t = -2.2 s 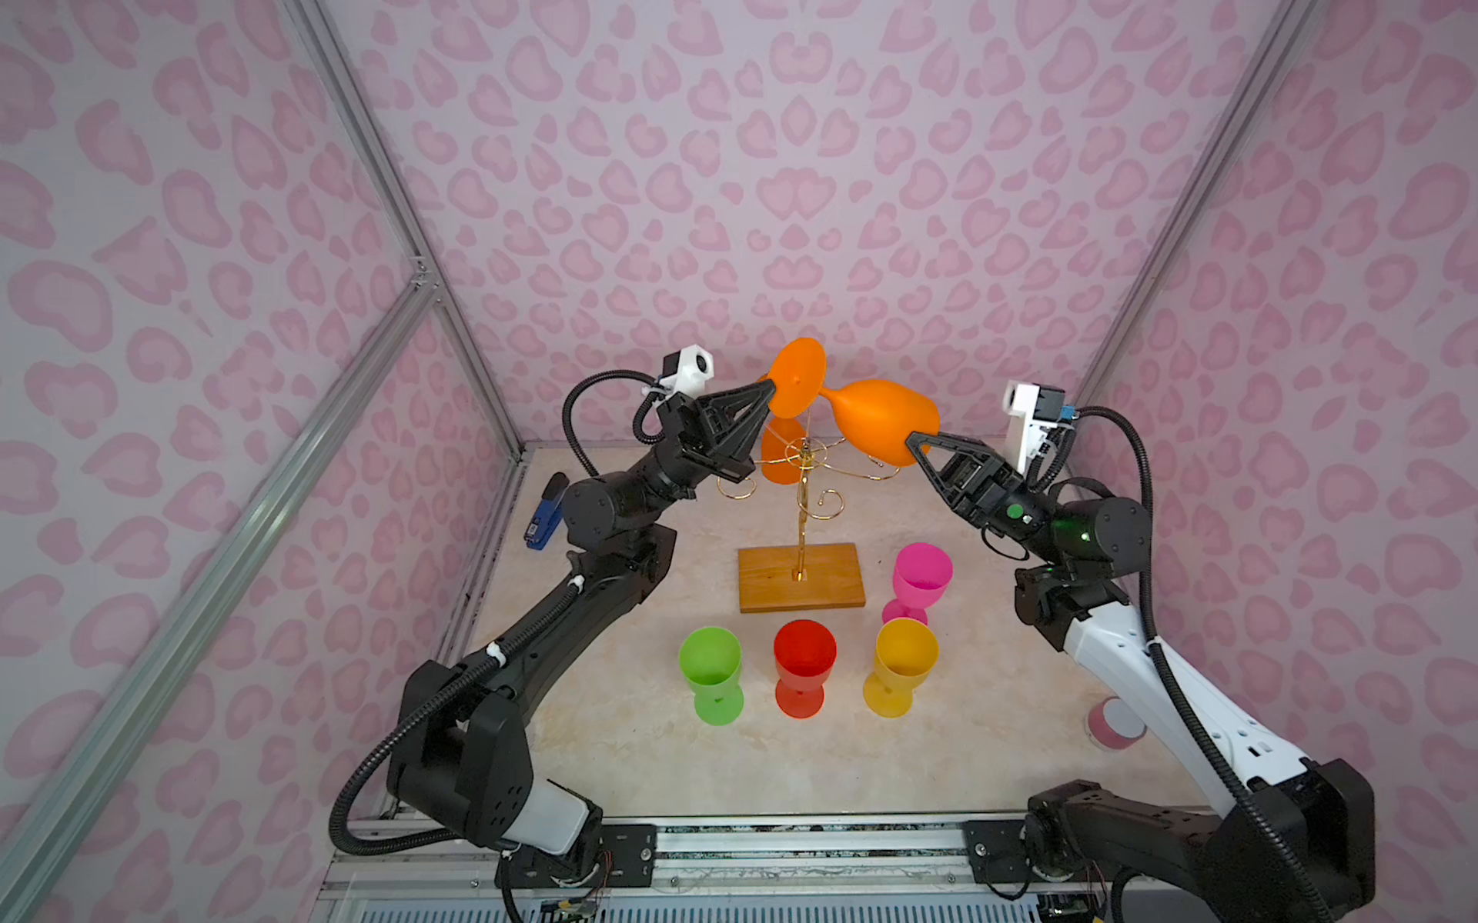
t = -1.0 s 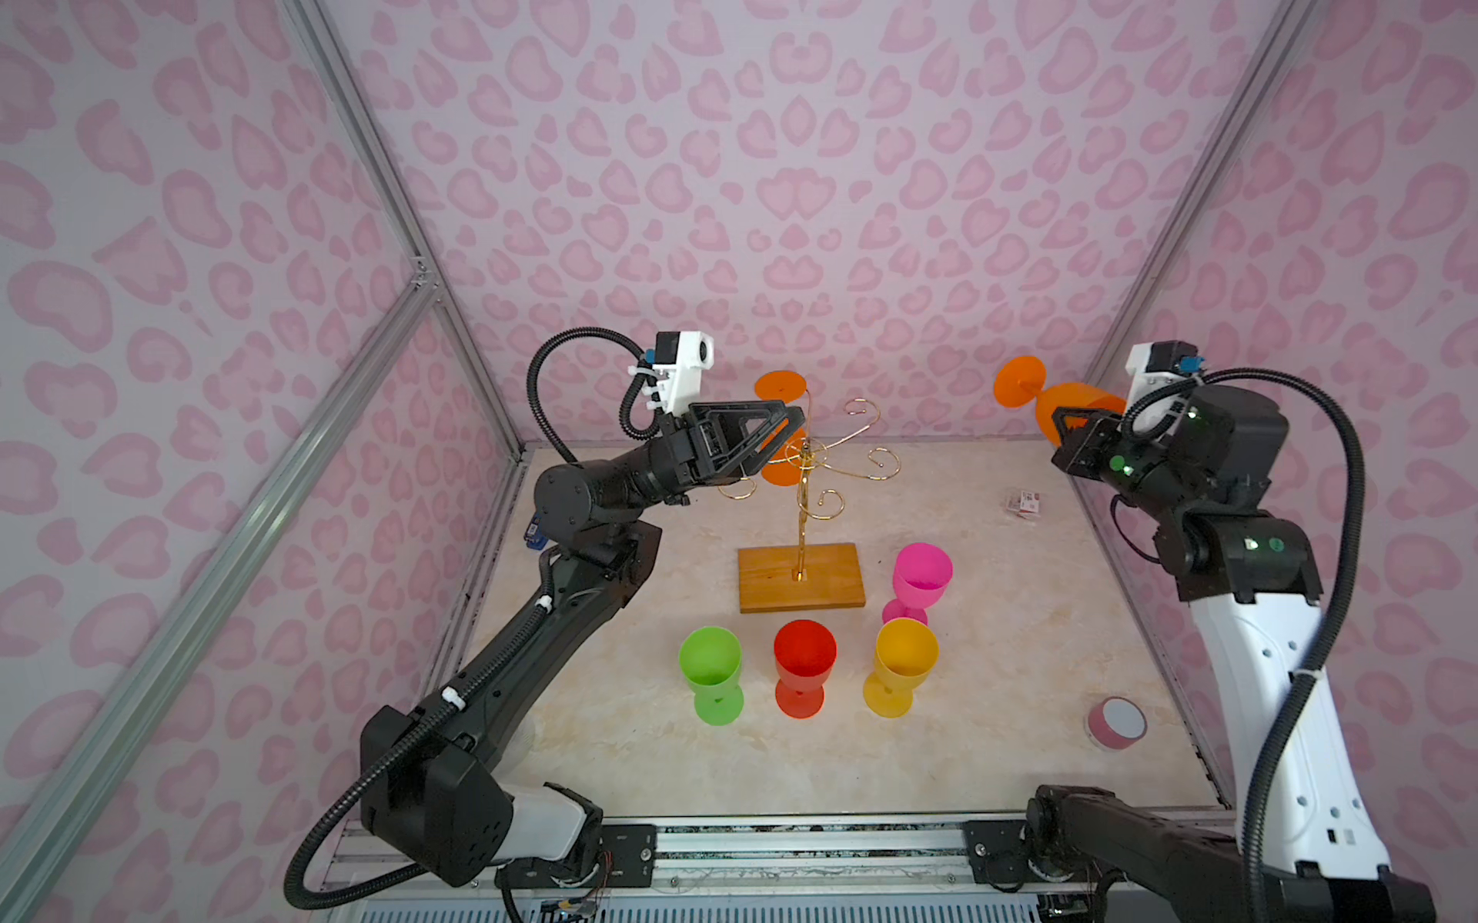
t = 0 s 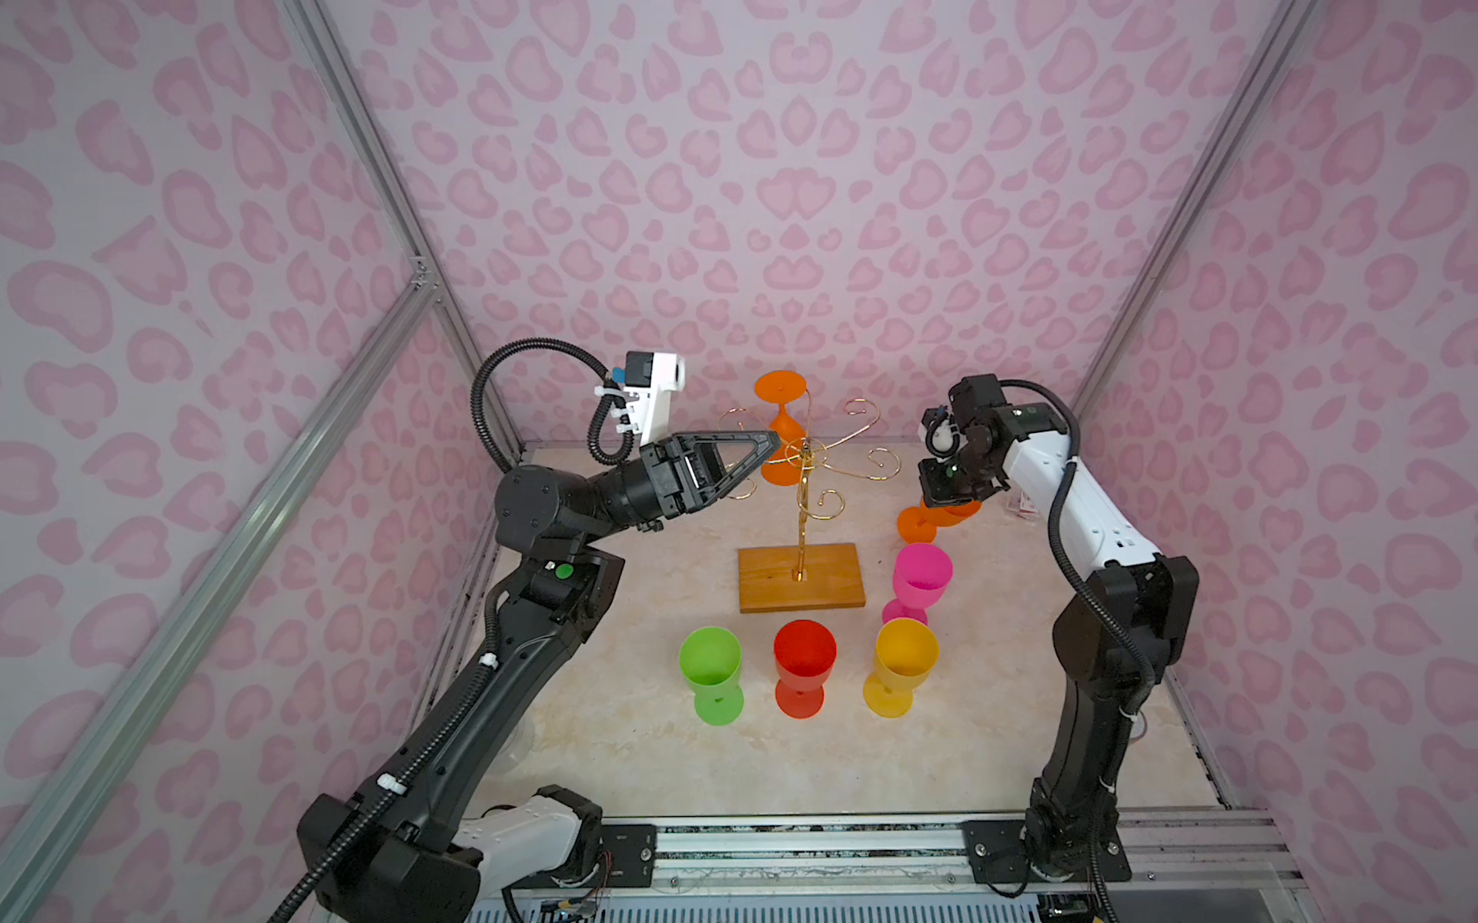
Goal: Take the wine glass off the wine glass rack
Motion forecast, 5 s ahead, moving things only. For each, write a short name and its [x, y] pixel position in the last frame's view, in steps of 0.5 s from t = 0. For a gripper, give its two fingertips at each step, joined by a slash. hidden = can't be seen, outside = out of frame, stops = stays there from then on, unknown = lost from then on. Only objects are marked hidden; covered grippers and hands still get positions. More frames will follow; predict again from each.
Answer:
orange wine glass: [940, 510] [932, 517] [920, 520] [912, 521] stops
robot's left gripper: [776, 438]/[769, 439] [775, 442]/[769, 444] [775, 443]/[769, 445] [774, 446]/[770, 448] [774, 448]/[771, 450] [750, 416]/[748, 415] [696, 355]/[698, 349] [712, 329]/[718, 320] [730, 371]/[739, 361] [751, 389]/[761, 380] [756, 391]/[764, 384]
robot's right gripper: [926, 500]/[927, 499] [913, 513]/[914, 513] [905, 511]/[910, 510] [899, 508]/[910, 506] [905, 506]/[918, 504] [935, 498]/[948, 498] [961, 484]/[971, 487] [978, 499]/[988, 502] [979, 508]/[989, 511] stops

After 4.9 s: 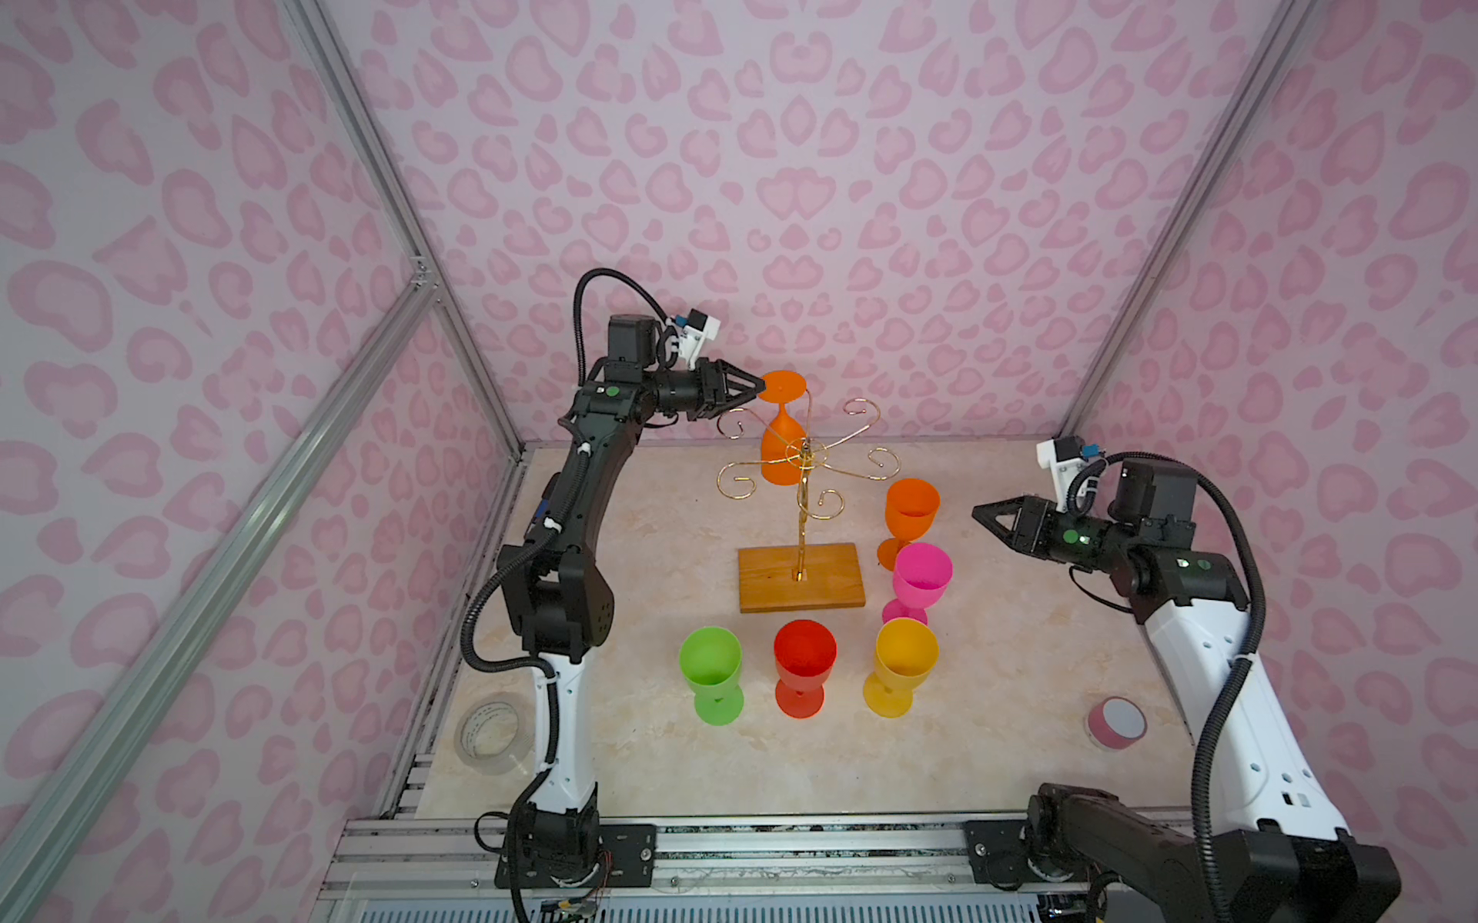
orange wine glass: [783, 432] [783, 429] [789, 427] [782, 405] [777, 404] [782, 395] stops
robot's left gripper: [756, 391]/[764, 384] [761, 394]/[768, 387] [763, 392]/[768, 388] [767, 386]/[768, 385] [764, 382]/[764, 381] [761, 366]/[761, 365] [770, 364]/[771, 362] stops

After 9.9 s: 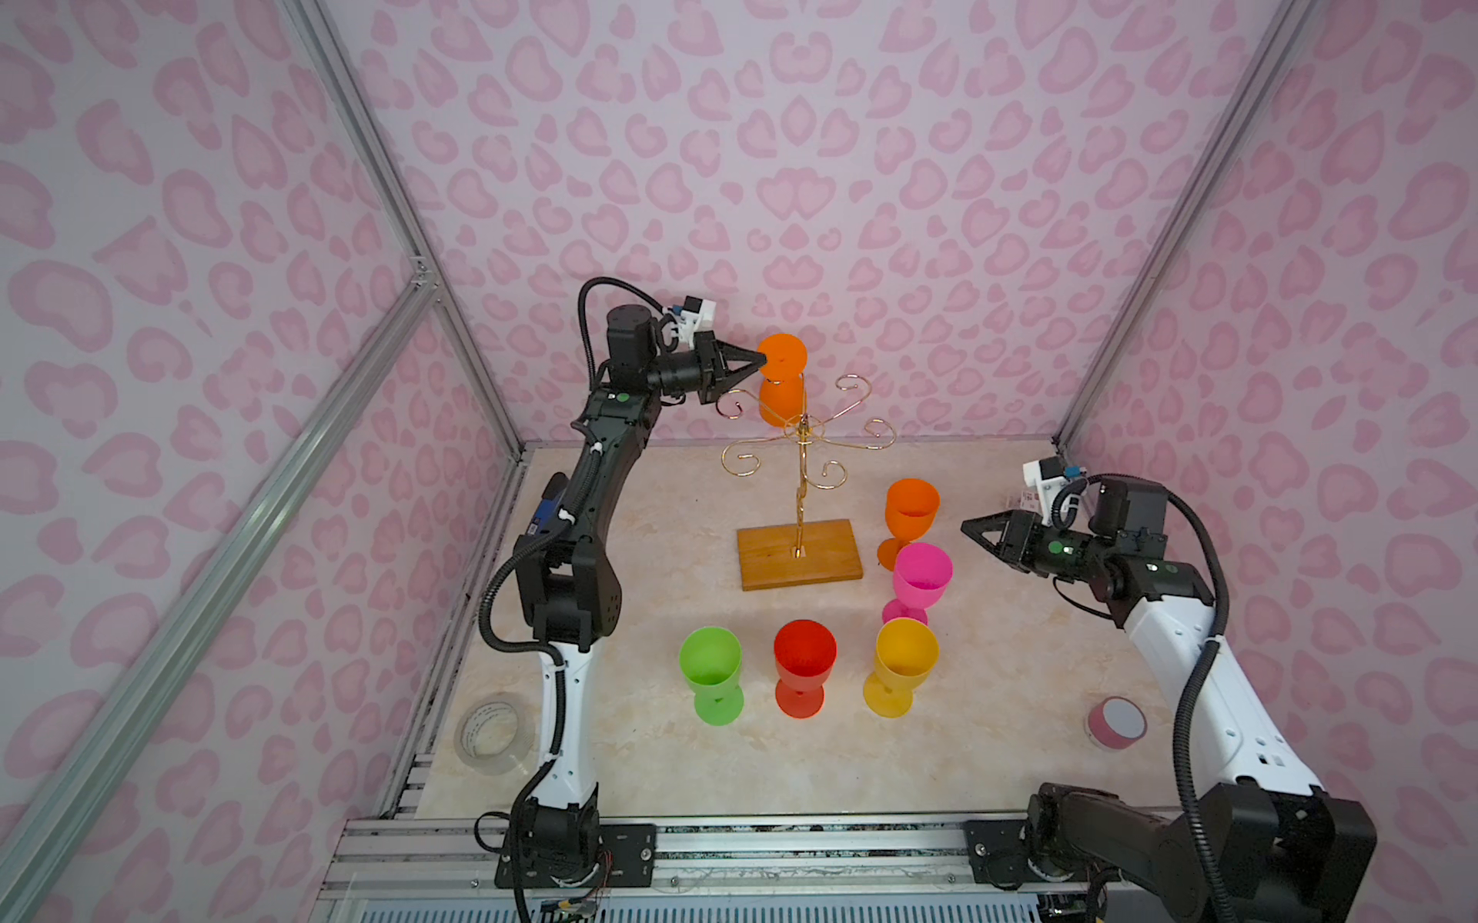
orange wine glass: [783, 381] [790, 382] [796, 384] [791, 383] [784, 383] [783, 386] [777, 385] [769, 389] [761, 392] [745, 398] [720, 384]
robot's left gripper: [766, 360]/[767, 358] [774, 358]/[774, 357] [778, 366]/[779, 365] [766, 363]/[766, 362] [763, 365]/[763, 364] [763, 367]/[763, 366] [753, 365]/[753, 364] [743, 370]/[743, 369] [740, 374]/[740, 373] [721, 376]/[721, 374] [698, 369]/[698, 368]

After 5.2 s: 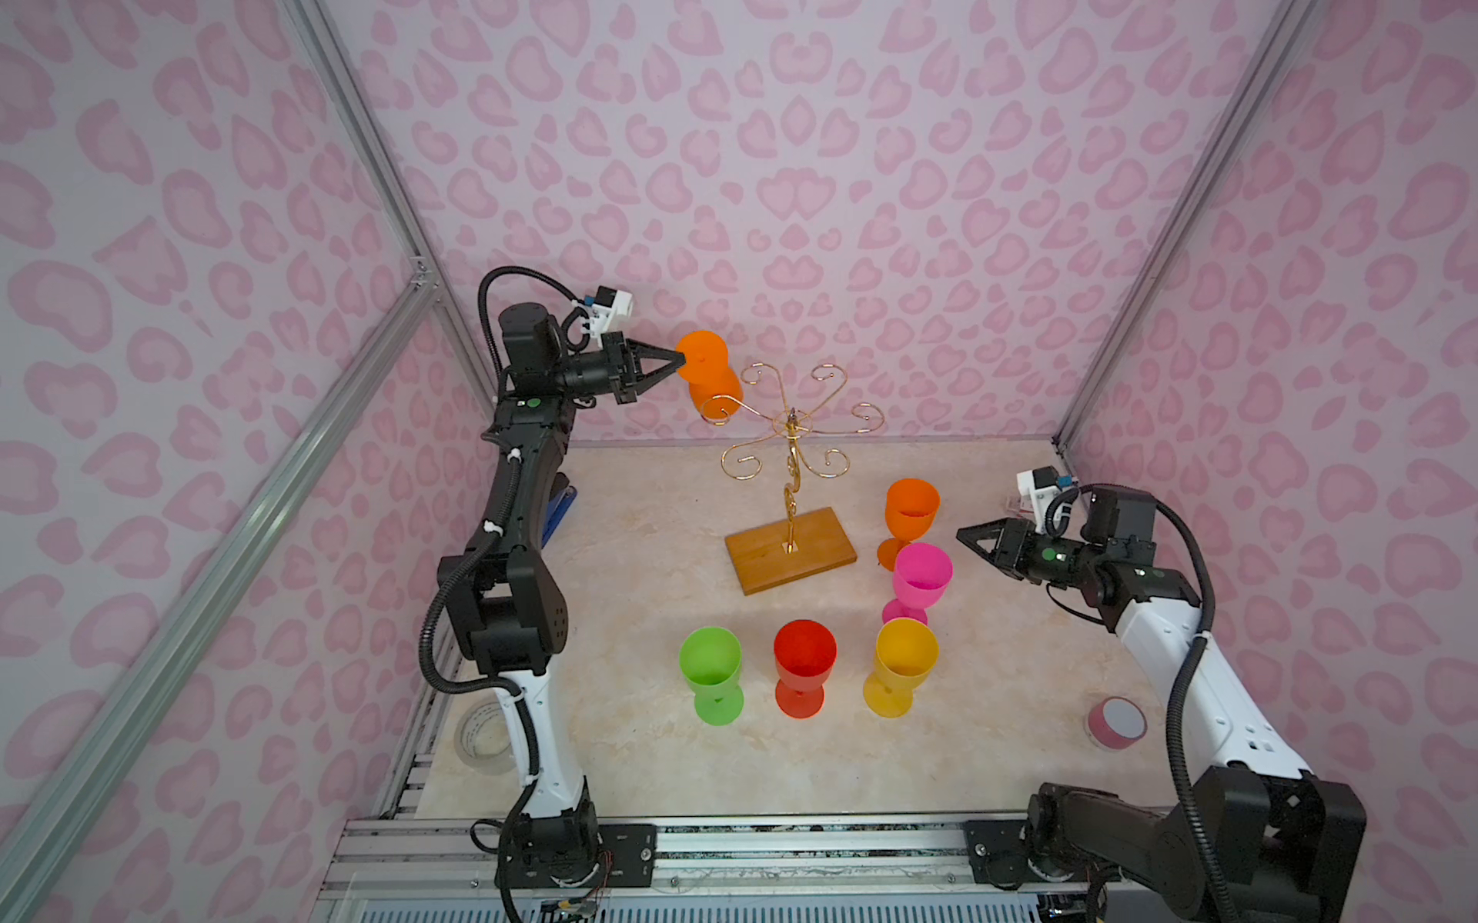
orange wine glass: [709, 376] [639, 351] [635, 284] [791, 326] [865, 387] [884, 394] [904, 403] [1001, 363] [1053, 415] [1010, 508] [983, 510]
robot's left gripper: [682, 359]/[682, 358] [616, 342]/[616, 341] [598, 293]/[597, 292] [732, 343]/[730, 342] [793, 387]/[791, 386] [814, 391]/[811, 390] [813, 381]/[810, 379] [830, 406]/[805, 393] [831, 424]/[804, 422] [810, 441]/[790, 451] [801, 454]/[786, 466]
robot's right gripper: [959, 533]/[966, 538] [962, 529]/[969, 534] [980, 474]/[984, 476] [960, 407]/[956, 403] [957, 405]/[943, 396] [939, 416]/[927, 409] [945, 421]/[944, 420] [1028, 393]/[1028, 392] [1071, 411]/[1072, 411] [993, 495]/[994, 495] [963, 490]/[964, 490]

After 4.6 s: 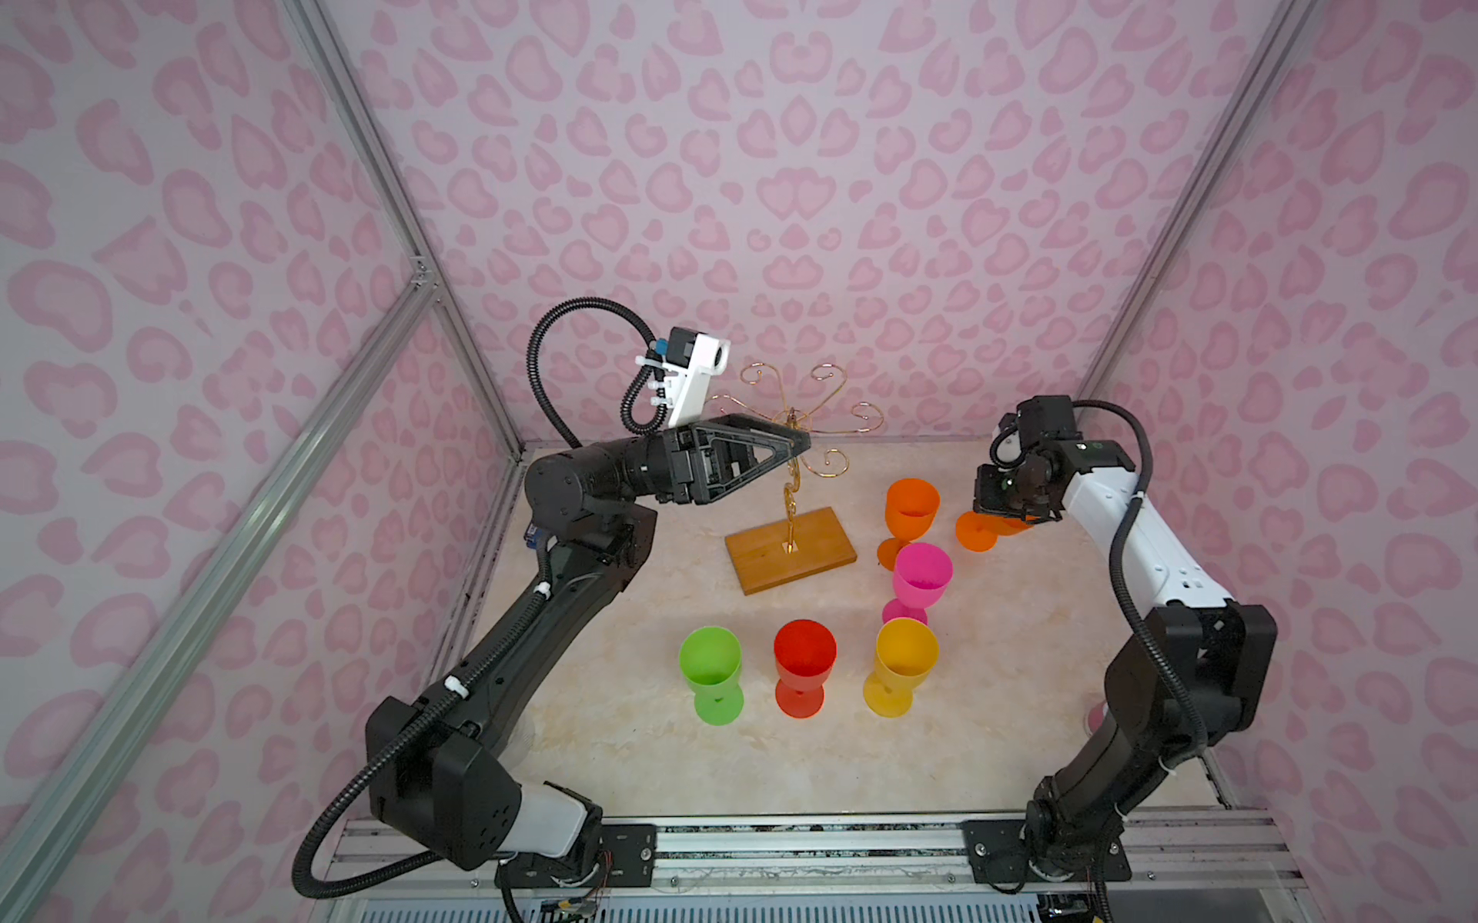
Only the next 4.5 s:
orange wine glass: [998, 521] [979, 508] [972, 498] stops
robot's left gripper: [808, 442]/[789, 452] [801, 455]/[787, 467] [799, 458]/[788, 471] [798, 463]/[789, 476] [682, 422]/[692, 429] [566, 525]/[604, 512] [554, 571]/[599, 560] stops
robot's right gripper: [981, 502]/[982, 502] [961, 491]/[962, 491] [951, 485]/[962, 486] [952, 469]/[971, 471] [999, 447]/[1024, 449] [1011, 535]/[1063, 540] [1007, 534]/[1059, 543] [1002, 570]/[1050, 580] [995, 568]/[1043, 578] [992, 560]/[1052, 575]

